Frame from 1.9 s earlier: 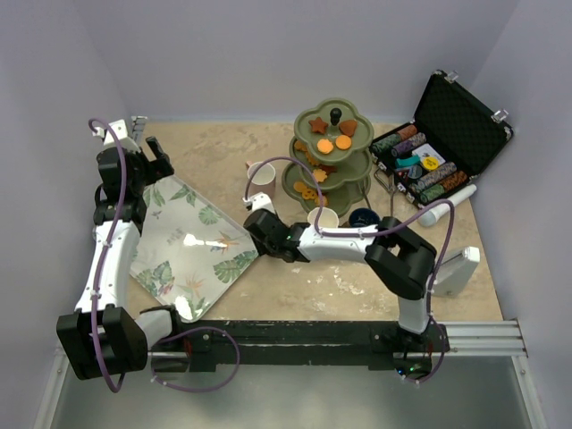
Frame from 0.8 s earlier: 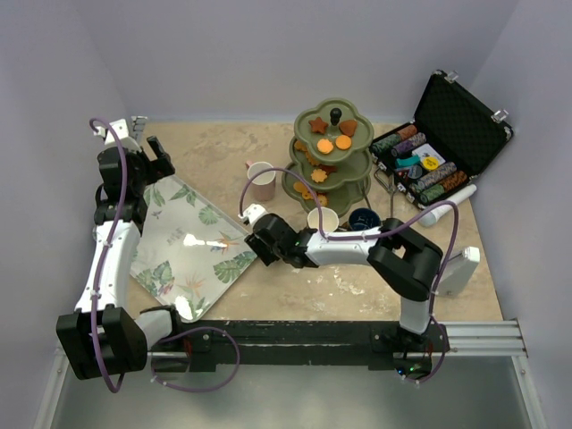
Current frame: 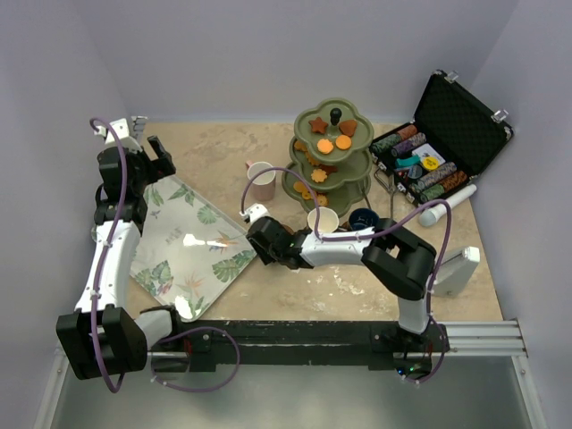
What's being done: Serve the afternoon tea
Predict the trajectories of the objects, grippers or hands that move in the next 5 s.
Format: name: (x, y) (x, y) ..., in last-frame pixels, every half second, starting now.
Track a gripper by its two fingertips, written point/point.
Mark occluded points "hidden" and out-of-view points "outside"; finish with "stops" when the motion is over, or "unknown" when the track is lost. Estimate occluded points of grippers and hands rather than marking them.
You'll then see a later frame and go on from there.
pink mug: (262, 181) (262, 181) (262, 181) (262, 181) (263, 182) (260, 187) (258, 189) (267, 213) (273, 232) (276, 233) (279, 232)
robot's left gripper: (138, 164)/(168, 155) (138, 164)/(169, 154) (155, 162)/(185, 156) (219, 166)/(244, 166) (235, 179)/(255, 180) (247, 179)/(251, 179) (249, 179)/(250, 180) (262, 201)/(262, 201) (272, 216)/(272, 217) (277, 220)/(277, 221) (278, 213)/(280, 219)
robot's right gripper: (264, 251)/(274, 243) (267, 252)/(277, 244) (250, 239)/(266, 227) (296, 155)/(320, 150) (310, 171)/(333, 165) (314, 178)/(337, 172) (317, 177)/(341, 171) (318, 178)/(341, 172) (318, 182)/(341, 176) stops

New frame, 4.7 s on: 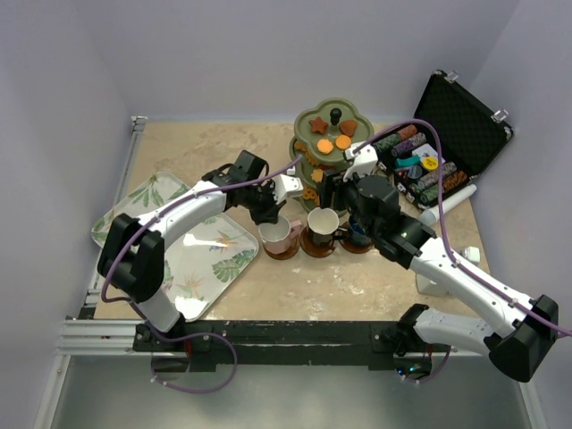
pink mug: (277, 234) (282, 231) (280, 230) (276, 228) (274, 230) (273, 229) (273, 222) (266, 222) (274, 238) (273, 257) (271, 259)
robot's left gripper: (278, 220)/(278, 220) (279, 206)/(282, 215) (268, 206)/(277, 217) (265, 203)/(276, 213) (256, 208)/(275, 220) (255, 214)/(271, 220) (273, 216)/(274, 217) (267, 222)/(267, 223) (268, 244)/(269, 246) (265, 267)/(264, 268) (261, 272)/(261, 274)
robot's right gripper: (318, 183)/(341, 177) (318, 185)/(341, 178) (319, 187)/(342, 180) (319, 189)/(342, 183) (319, 191)/(342, 184) (318, 194)/(340, 187) (318, 194)/(340, 187) (313, 196)/(336, 188) (284, 217)/(295, 195) (281, 245)/(284, 221) (277, 249)/(277, 243)

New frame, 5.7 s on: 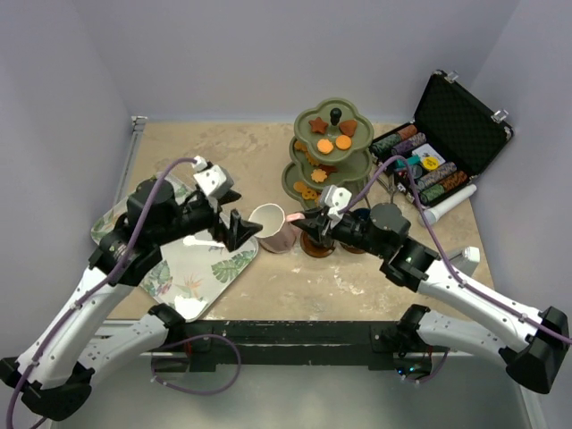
pink mug: (273, 228) (276, 229) (277, 227) (265, 224) (262, 223) (268, 225) (272, 226) (276, 225) stops
robot's left gripper: (242, 196)/(263, 225) (245, 197)/(268, 213) (265, 216)/(268, 218) (247, 211)/(248, 211) (249, 214)/(249, 215) (257, 216)/(258, 217) (261, 215)/(262, 216) (266, 214)/(267, 214) (265, 209)/(272, 213) (255, 202)/(276, 212) (205, 171)/(237, 175)
robot's right gripper: (291, 219)/(293, 215) (295, 220)/(297, 217) (295, 220)/(297, 217) (292, 214)/(318, 190) (316, 189)/(348, 175) (316, 191)/(348, 178) (316, 192)/(347, 178) (315, 193)/(347, 179) (314, 195)/(346, 180) (317, 193)/(349, 179) (364, 164)/(397, 166)

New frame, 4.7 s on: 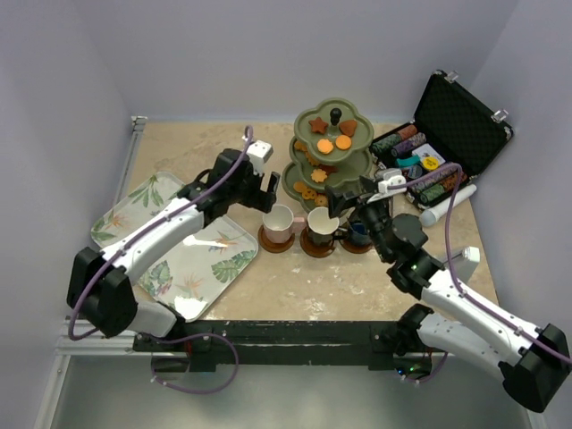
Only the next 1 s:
robot's left gripper: (248, 187)/(275, 199) (184, 167)/(218, 167) (155, 160)/(191, 154)
robot's right gripper: (327, 185)/(359, 176) (385, 156)/(419, 163) (437, 155)/(472, 166)

